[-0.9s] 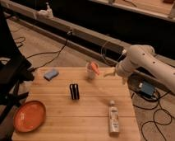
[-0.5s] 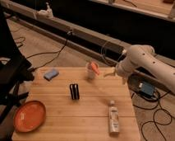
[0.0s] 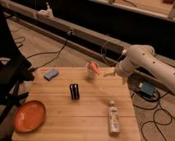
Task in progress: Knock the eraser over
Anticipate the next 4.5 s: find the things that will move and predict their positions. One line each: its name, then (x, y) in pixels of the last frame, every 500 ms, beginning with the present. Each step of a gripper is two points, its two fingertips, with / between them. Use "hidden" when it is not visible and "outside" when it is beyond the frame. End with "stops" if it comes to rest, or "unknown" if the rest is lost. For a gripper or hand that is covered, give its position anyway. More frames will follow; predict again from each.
robot's right gripper: (107, 77)/(124, 84) (107, 77)/(124, 84) (107, 77)/(124, 84) (107, 77)/(124, 83) (100, 80)/(115, 84) (99, 82)/(103, 83) (95, 84)/(96, 85) (88, 86)/(89, 86) (78, 88)/(79, 88) (72, 79)/(73, 80)

